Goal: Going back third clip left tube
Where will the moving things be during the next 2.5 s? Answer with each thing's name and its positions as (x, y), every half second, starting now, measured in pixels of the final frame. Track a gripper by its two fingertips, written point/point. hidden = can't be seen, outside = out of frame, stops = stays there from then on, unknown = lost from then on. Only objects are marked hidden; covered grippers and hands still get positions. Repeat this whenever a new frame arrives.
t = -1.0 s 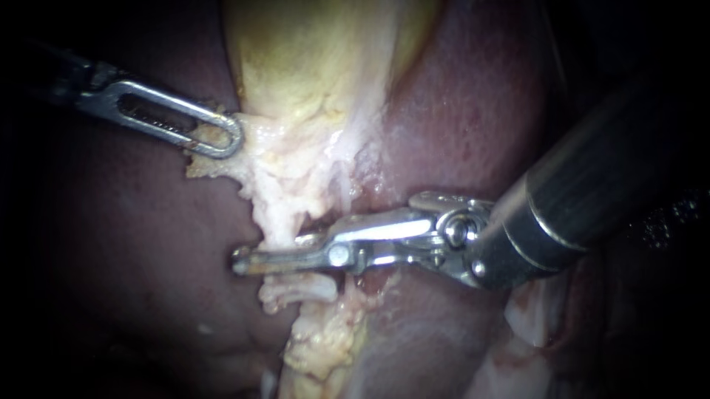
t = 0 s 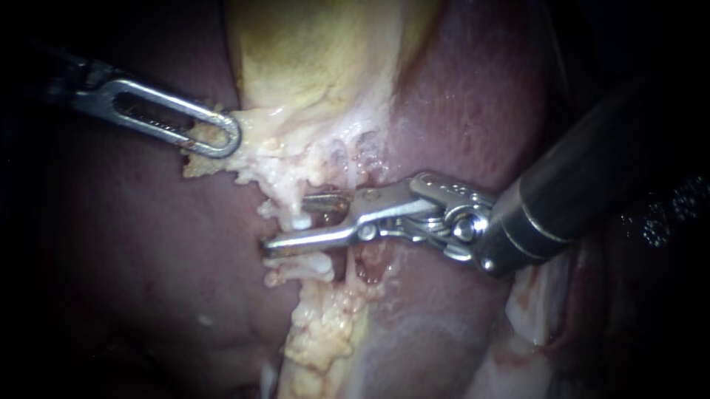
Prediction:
white surgical clip: (285, 216) (285, 219) (283, 219) (282, 218) (298, 218) (308, 218)
left gripper: (238, 141)/(235, 145) (236, 140)/(232, 144) (235, 140)/(232, 144) (235, 140)/(232, 144) (260, 145)/(256, 150) (286, 151)/(282, 155)
right gripper: (295, 203)/(265, 248) (324, 204)/(319, 263) (369, 203)/(371, 270) (399, 198)/(403, 270) (410, 196)/(415, 270) (412, 196)/(417, 269)

